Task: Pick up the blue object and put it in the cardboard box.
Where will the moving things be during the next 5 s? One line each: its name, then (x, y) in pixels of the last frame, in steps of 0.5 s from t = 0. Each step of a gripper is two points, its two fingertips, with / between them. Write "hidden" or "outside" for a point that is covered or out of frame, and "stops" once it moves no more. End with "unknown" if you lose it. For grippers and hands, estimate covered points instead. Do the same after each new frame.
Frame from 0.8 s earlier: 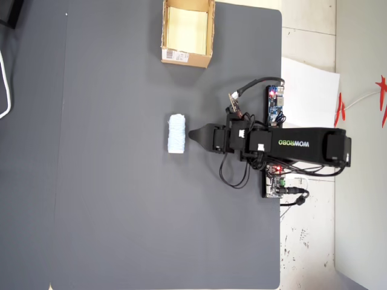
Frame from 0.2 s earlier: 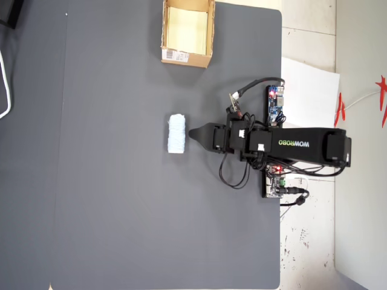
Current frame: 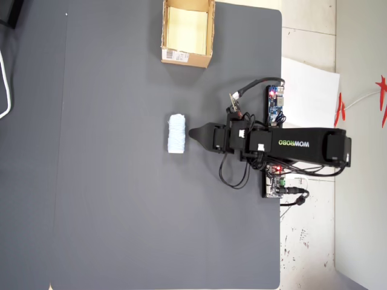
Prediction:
light blue thread spool: (177, 134) (177, 134) (176, 134) (175, 134) (176, 132) (177, 129) (177, 121) (180, 86) (189, 37) (183, 20) (186, 16)
gripper: (190, 137)/(185, 133) (190, 136)/(185, 133) (183, 135)/(175, 132) (176, 134)/(164, 131) (171, 134)/(157, 131) (164, 132)/(155, 129) (161, 120)/(157, 115) (169, 81)/(168, 76) (183, 16)/(183, 8) (188, 13)/(187, 2) (178, 28)/(178, 19)

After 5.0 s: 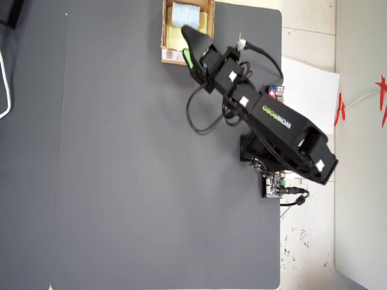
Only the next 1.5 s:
gripper: (178, 28)/(178, 19) (169, 102)/(170, 96) (182, 138)/(180, 135) (190, 141)/(184, 138)

